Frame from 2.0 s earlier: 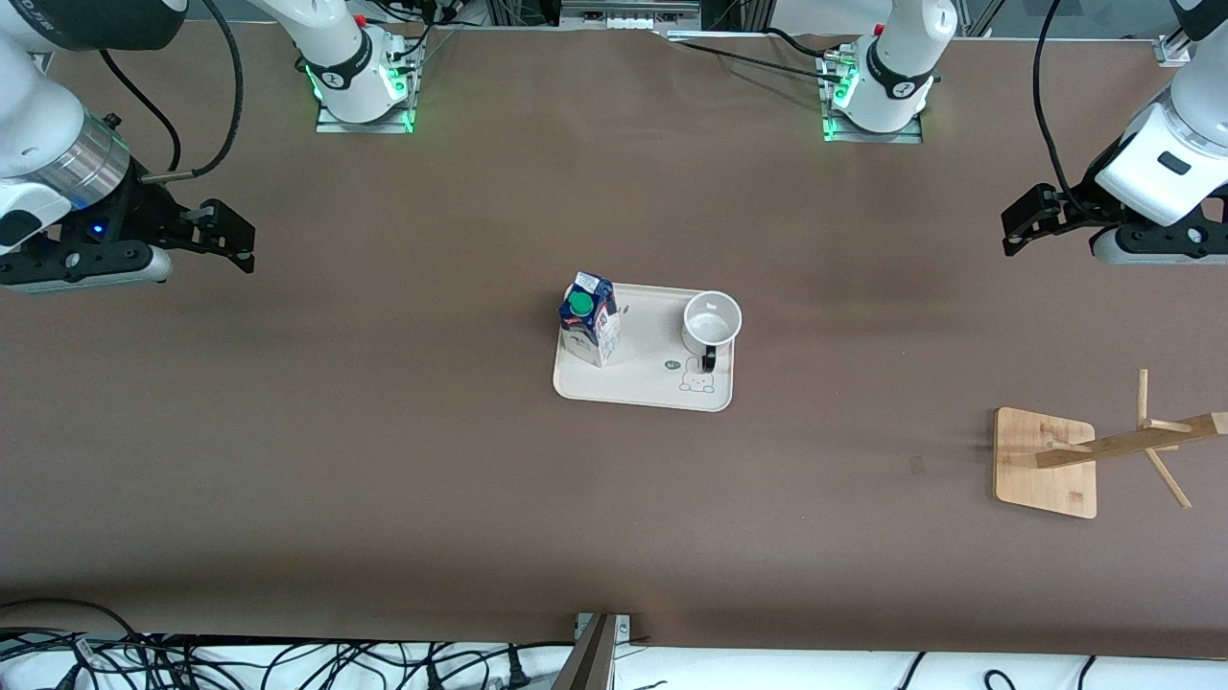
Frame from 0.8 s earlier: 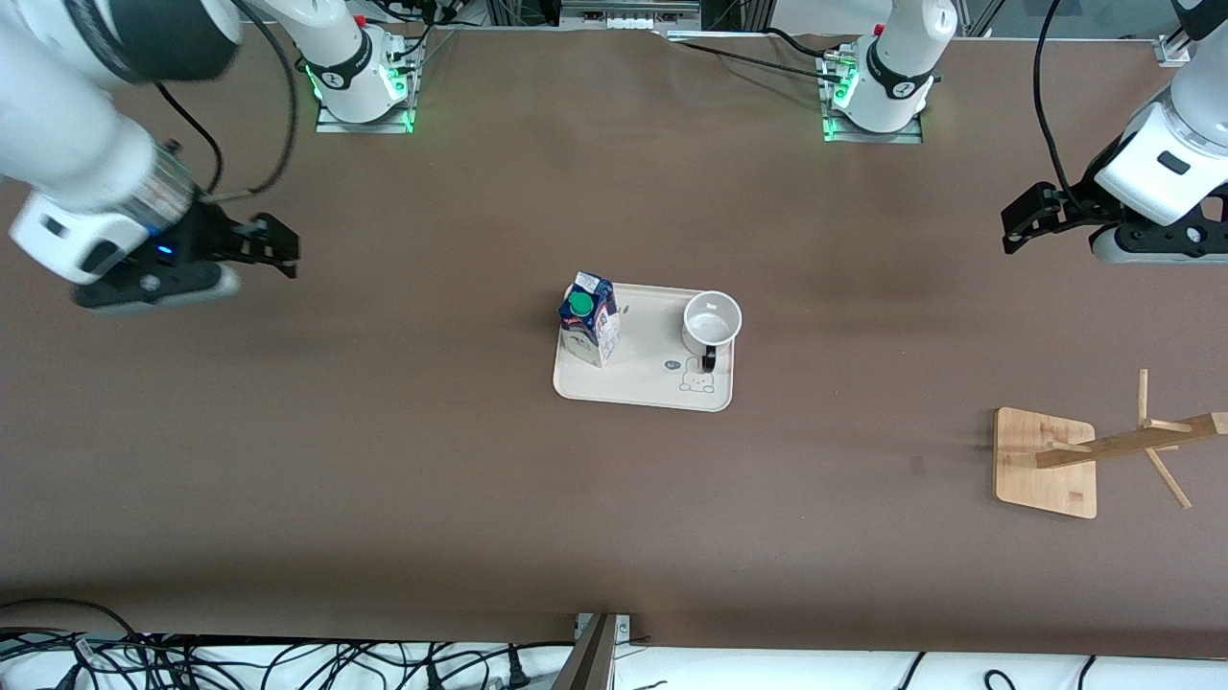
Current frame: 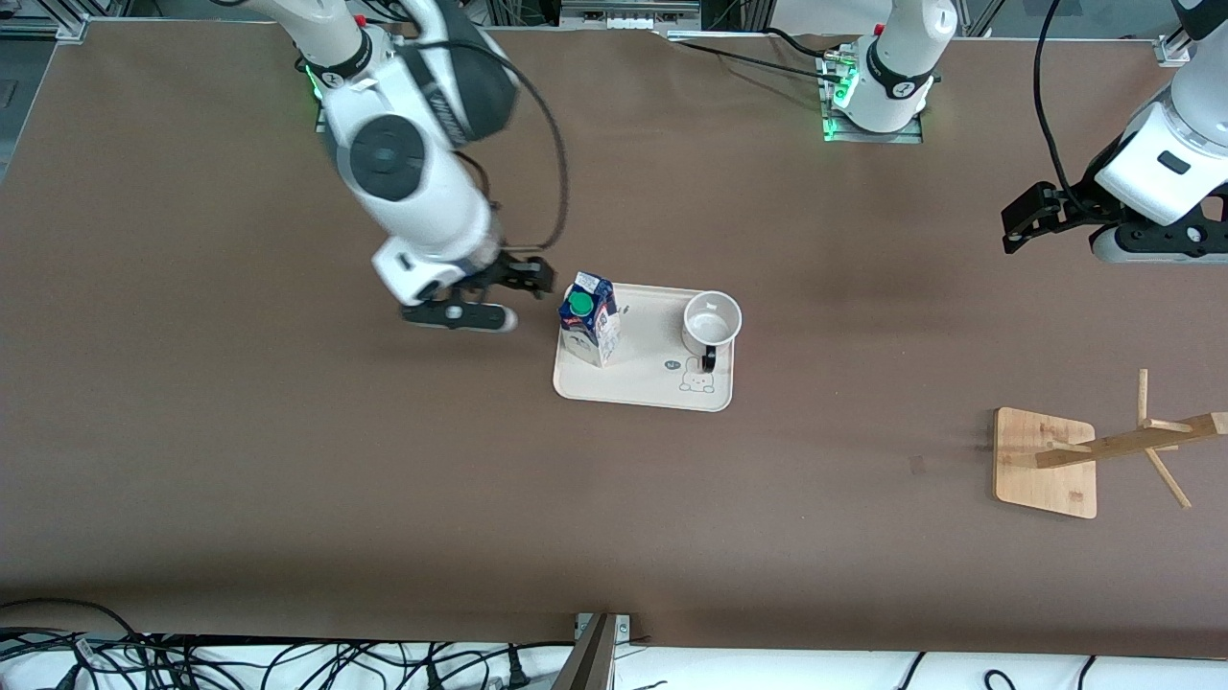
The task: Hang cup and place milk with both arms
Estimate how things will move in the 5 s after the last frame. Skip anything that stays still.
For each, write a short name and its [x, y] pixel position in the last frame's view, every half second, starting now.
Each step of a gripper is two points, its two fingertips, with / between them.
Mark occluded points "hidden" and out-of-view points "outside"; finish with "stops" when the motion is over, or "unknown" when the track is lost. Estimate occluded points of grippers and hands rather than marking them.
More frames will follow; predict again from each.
blue and white milk carton: [589, 318] [589, 318] [589, 318] [589, 318] [576, 318] [466, 348] [378, 358] [350, 358] stops
robot's left gripper: [1008, 248]/[1087, 248] [1008, 247]/[1087, 247] [1008, 246]/[1087, 246] [1007, 246]/[1087, 246] [1007, 245]/[1086, 245] [965, 247]/[1041, 250] [830, 287]/[898, 290] [699, 322]/[756, 330] [675, 329]/[729, 332] [660, 327]/[705, 328] [678, 329]/[686, 329]
robot's right gripper: [479, 287]/[539, 293] [545, 283]/[599, 301] [561, 280]/[613, 299] [570, 285]/[607, 298] [568, 292]/[591, 299] [447, 329]/[473, 330] [341, 346]/[366, 345] [317, 347]/[342, 345] [306, 342]/[348, 338] [275, 341]/[334, 334] [204, 294]/[274, 281]

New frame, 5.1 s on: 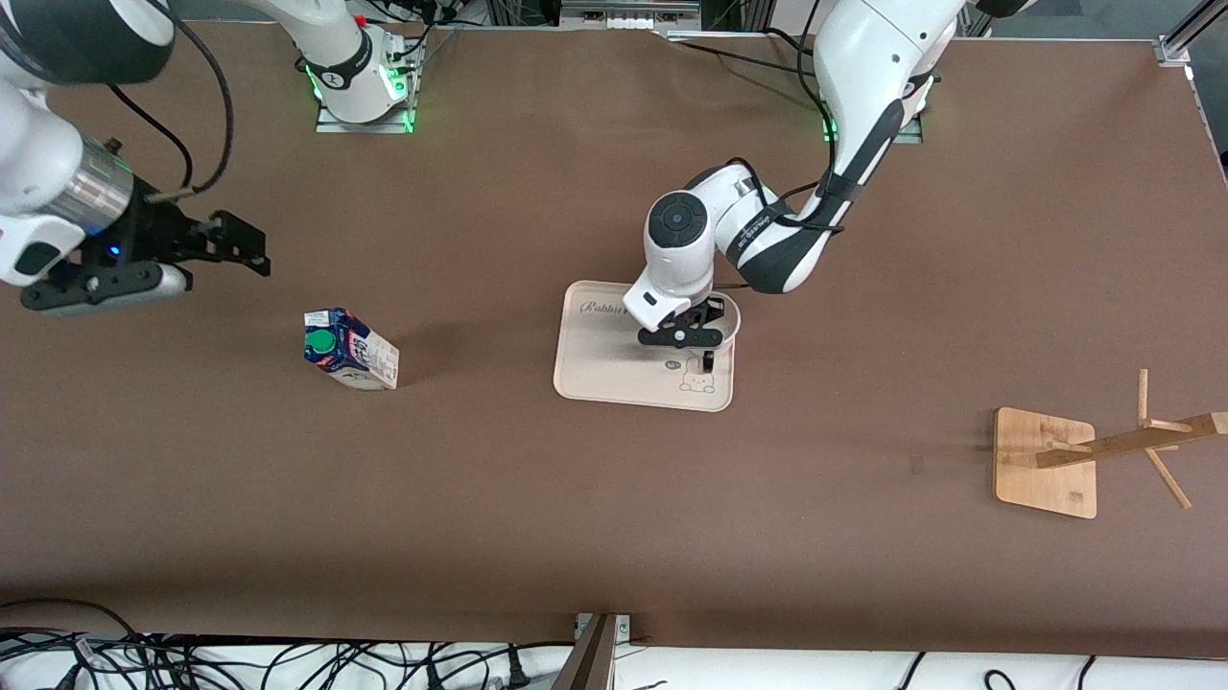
white smiley mug: [712, 324] [720, 341] [804, 363] [905, 375] [1007, 386] [1067, 391] [1108, 389] [1146, 386] [1162, 383] [1169, 382] [1125, 425]
robot's left gripper: [680, 330]/[683, 330] [682, 345]/[685, 345] [768, 362]/[772, 361] [882, 382]/[886, 381] [986, 379]/[990, 379] [1057, 381]/[1060, 381] [1084, 378]/[1088, 378] [1117, 377]/[1121, 377] [1137, 375]/[1140, 375] [1142, 375]/[1145, 375] [1124, 375]/[1160, 374]
robot's right gripper: [193, 283]/[264, 270] [172, 259]/[245, 246] [174, 260]/[248, 247] [160, 261]/[236, 249] [155, 262]/[232, 249] [148, 267]/[226, 256] stops

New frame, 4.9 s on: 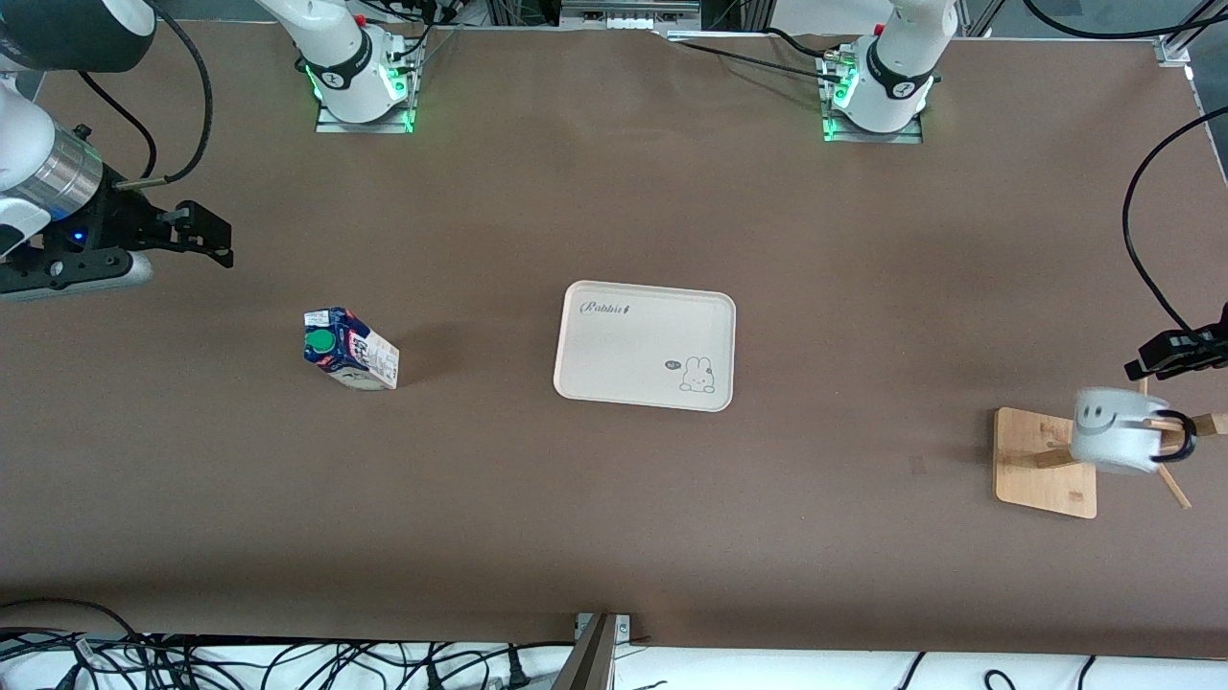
robot's left gripper: [1132, 375]/[1155, 375] [1113, 373]/[1177, 373] [1081, 345]/[1154, 351] [1027, 316]/[1106, 325] [1034, 280]/[1113, 289] [1043, 249]/[1124, 262] [1038, 260]/[1119, 268] stops

